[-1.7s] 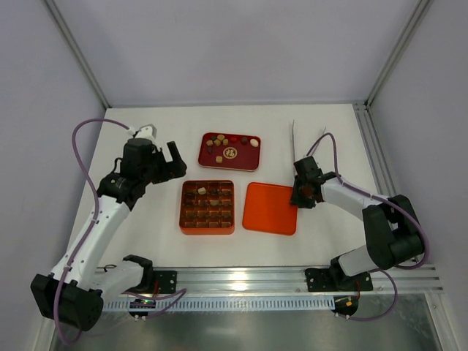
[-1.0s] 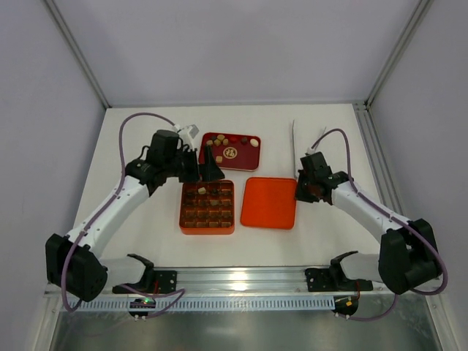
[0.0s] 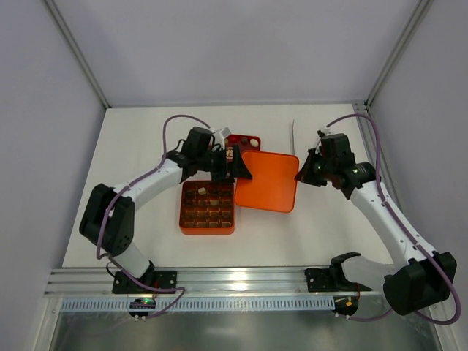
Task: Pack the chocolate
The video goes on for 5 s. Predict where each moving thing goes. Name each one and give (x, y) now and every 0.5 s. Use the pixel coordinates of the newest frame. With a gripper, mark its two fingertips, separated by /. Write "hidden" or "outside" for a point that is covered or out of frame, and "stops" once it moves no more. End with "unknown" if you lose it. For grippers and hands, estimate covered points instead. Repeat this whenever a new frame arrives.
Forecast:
orange square lid: (266, 181) (266, 180) (260, 183) (254, 188) (252, 191) (252, 194) (251, 195) (250, 192) (246, 185) (231, 179) (212, 184)
robot's left gripper: (235, 181)/(252, 177) (256, 170)/(257, 169) (253, 174)/(253, 174) (244, 180)/(245, 179) (239, 186)/(240, 185) (239, 188)/(240, 187) (237, 191)/(238, 190) (233, 197)/(242, 185) (189, 162)/(199, 148) (163, 187)/(174, 178) (163, 185)/(180, 174)
robot's right gripper: (297, 177)/(297, 177) (295, 178)/(295, 178) (281, 180)/(297, 179) (257, 214)/(273, 200) (253, 215)/(266, 198) (247, 220)/(259, 202) (246, 208)/(255, 194) (248, 201)/(248, 200) (248, 198)/(248, 197) (241, 169)/(242, 168) (216, 181)/(217, 182)

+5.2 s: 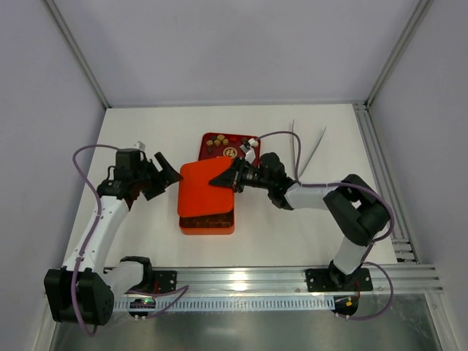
orange square lid: (206, 186) (204, 189) (203, 192) (202, 196) (200, 200) (201, 203) (203, 203) (205, 203) stops
robot's left gripper: (165, 189)/(181, 177) (166, 195)/(183, 183) (168, 198)/(183, 187) (169, 199)/(184, 188) (172, 200)/(187, 190) (175, 202)/(190, 193) (177, 203)/(192, 194) (179, 203)/(194, 195) (180, 203)/(195, 195) stops
robot's right gripper: (210, 182)/(210, 182) (208, 185)/(208, 186) (207, 188)/(207, 189) (209, 193)/(209, 193) (210, 194)/(211, 196) (217, 198)/(219, 201) (224, 197)/(226, 201) (229, 198)/(232, 201) (232, 198)/(235, 201) (235, 196)/(240, 199) (232, 199)/(239, 202)

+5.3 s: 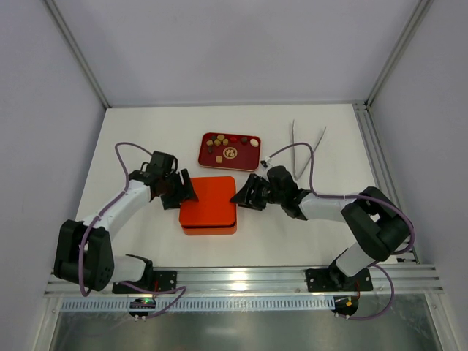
orange square lid: (208, 201) (209, 203) (210, 205) (215, 207) (218, 207) (218, 207) (218, 207) (218, 207) (218, 207) (219, 206) (221, 204)
orange chocolate box with compartments: (208, 207) (210, 208) (211, 210) (216, 211) (219, 211) (219, 211) (219, 211) (219, 211) (219, 211) (219, 209) (221, 206)
robot's left gripper: (181, 206)/(197, 199) (184, 210)/(200, 205) (184, 214)/(203, 210) (189, 217)/(205, 213) (190, 219)/(209, 214) (180, 198)/(203, 196) (198, 176)/(217, 179) (205, 178)/(222, 181) (207, 183)/(223, 186) stops
robot's right gripper: (231, 200)/(238, 204) (231, 202)/(238, 206) (232, 203)/(238, 205) (232, 201)/(240, 204) (233, 196)/(247, 198) (241, 189)/(256, 193) (241, 220)/(256, 226) (231, 223)/(244, 233) (230, 221)/(242, 232) (234, 214)/(245, 225) (243, 199)/(253, 210)

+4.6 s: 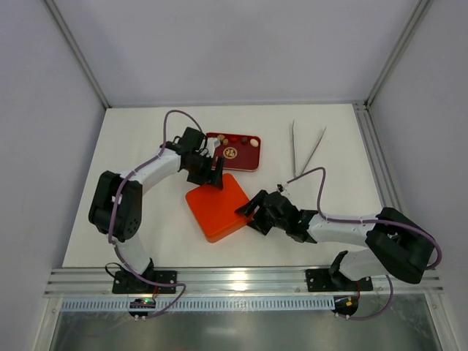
orange square lid: (219, 205) (221, 203) (222, 202) (223, 201) (227, 201) (229, 203) (229, 206) (229, 209) (230, 210) (234, 203) (241, 203)
orange chocolate box with compartments: (219, 208) (222, 206) (222, 205) (223, 204) (227, 204) (229, 206) (229, 209) (229, 212) (230, 213) (234, 206) (241, 206)
robot's left gripper: (206, 185)/(223, 188) (206, 186)/(224, 189) (201, 187)/(221, 189) (201, 191)/(220, 190) (207, 189)/(225, 186) (208, 188)/(225, 184) (209, 187)/(226, 182) (210, 193)/(228, 187) (212, 197)/(229, 192) (212, 194)/(227, 189) (214, 207)/(232, 201)
robot's right gripper: (237, 210)/(247, 222) (243, 199)/(253, 208) (241, 197)/(251, 204) (240, 196)/(251, 201) (241, 214)/(251, 218) (237, 223)/(245, 224) (235, 226)/(242, 228) (234, 232)/(246, 234) (238, 231)/(249, 235) (244, 217)/(256, 221) (250, 190)/(265, 192)

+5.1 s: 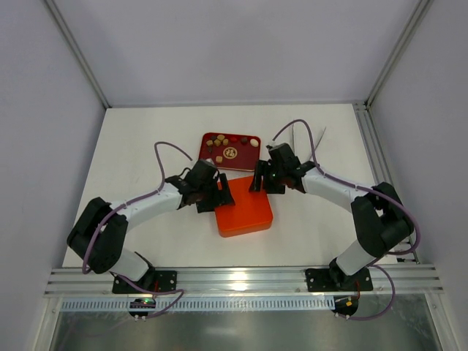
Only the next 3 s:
orange square lid: (242, 203) (242, 210) (242, 210) (242, 211) (231, 210) stops
orange chocolate box with compartments: (242, 206) (242, 213) (242, 213) (242, 214) (231, 213) stops
robot's left gripper: (215, 209)/(233, 204) (210, 218)/(231, 213) (210, 222)/(231, 218) (212, 223)/(231, 218) (207, 223)/(225, 216) (203, 219)/(224, 213) (194, 184)/(216, 181)
robot's right gripper: (250, 190)/(265, 192) (260, 193)/(277, 196) (268, 218)/(282, 220) (264, 217)/(272, 219) (254, 214)/(259, 215) (257, 216)/(270, 219) (264, 184)/(285, 187)

